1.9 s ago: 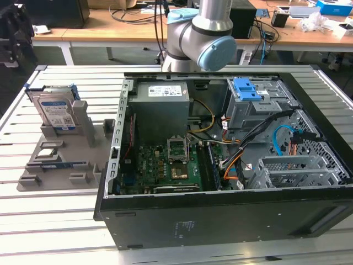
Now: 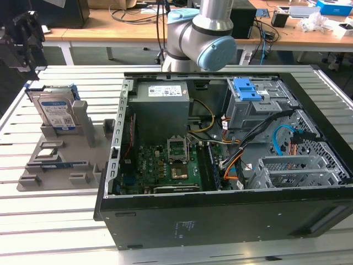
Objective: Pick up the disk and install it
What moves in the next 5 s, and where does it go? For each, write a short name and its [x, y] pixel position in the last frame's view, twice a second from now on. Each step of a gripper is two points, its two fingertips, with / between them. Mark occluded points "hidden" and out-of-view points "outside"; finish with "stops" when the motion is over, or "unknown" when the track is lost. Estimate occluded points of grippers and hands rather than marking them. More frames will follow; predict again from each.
black two-finger gripper: [33, 81]/[44, 66] [34, 83]/[45, 68] [35, 87]/[45, 72] [34, 92]/[45, 78] [36, 97]/[47, 85] [38, 101]/[49, 90] [39, 103]/[49, 91] [41, 104]/[49, 92] [43, 106]/[50, 93] [44, 108]/[51, 94] [45, 107]/[50, 96]

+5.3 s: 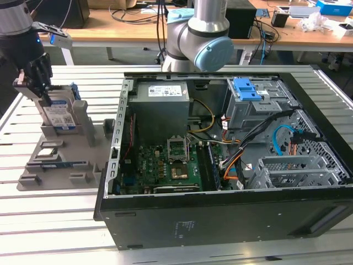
hard disk in blue caddy: [57, 109] [58, 109] [58, 109] [58, 109] [58, 108] [57, 107] [57, 105] [56, 103] [55, 101] [54, 99] [53, 97]
black two-finger gripper: [45, 106]/[49, 98] [46, 106]/[49, 98] [46, 106]/[49, 98] [46, 106]/[49, 98] [45, 105]/[49, 97] [44, 104]/[48, 96] [44, 102]/[47, 94] [43, 100]/[46, 92] [41, 98]/[45, 89] [40, 95]/[44, 87] [39, 92]/[43, 84]

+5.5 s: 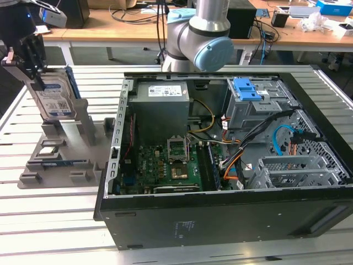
hard disk in blue caddy: [52, 94] [51, 90] [50, 86] [49, 81] [47, 78] [46, 75] [45, 71] [44, 68] [43, 64] [41, 59] [39, 54]
black two-finger gripper: [38, 90]/[42, 82] [36, 85]/[40, 77] [34, 81]/[38, 72] [31, 76]/[36, 68] [30, 72]/[34, 64] [28, 69]/[33, 60] [26, 65]/[31, 57] [24, 61]/[29, 53] [22, 58]/[27, 49] [20, 53]/[25, 44] [17, 46]/[22, 39]

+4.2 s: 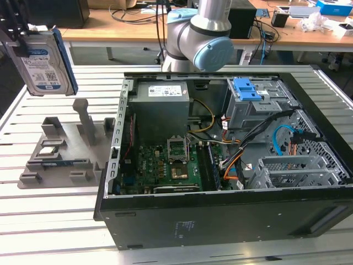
hard disk in blue caddy: [42, 62] [40, 57] [38, 51] [35, 46] [33, 40] [30, 34] [28, 29] [25, 24] [23, 19] [26, 19] [28, 19]
black two-finger gripper: [21, 56]/[26, 48] [19, 50]/[24, 42] [16, 44]/[21, 36] [13, 39]/[19, 31] [10, 32]/[16, 24] [8, 28]/[14, 20] outside outside outside outside [3, 7]/[10, 1]

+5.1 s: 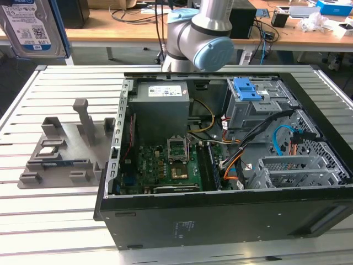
hard disk in blue caddy: [29, 19] [34, 19] [41, 19] [51, 19] [63, 19] [76, 19] [88, 19] [98, 19] [109, 19] [119, 19] [130, 19]
black two-finger gripper: [3, 7]/[10, 1] [9, 7]/[16, 1] [17, 6]/[24, 1] [28, 6]/[34, 1] [42, 6]/[48, 1] [57, 6]/[61, 1] [70, 7]/[74, 1] [81, 7]/[85, 1] [94, 7]/[97, 1] [105, 7]/[108, 1] [117, 7]/[119, 1]

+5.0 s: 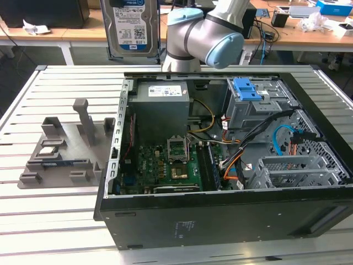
hard disk in blue caddy: [130, 19] [140, 19] [150, 19] [161, 19] [172, 19] [181, 19] [191, 19] [200, 19] [209, 19] [218, 20] [228, 20]
black two-finger gripper: [117, 7]/[119, 1] [127, 7]/[128, 1] [138, 7]/[139, 1] [149, 7]/[150, 1] [160, 7]/[161, 1] [170, 7]/[170, 1] [181, 8]/[180, 1] [191, 8]/[190, 1] [201, 8]/[200, 1] [210, 8]/[209, 2] [220, 9]/[219, 2]

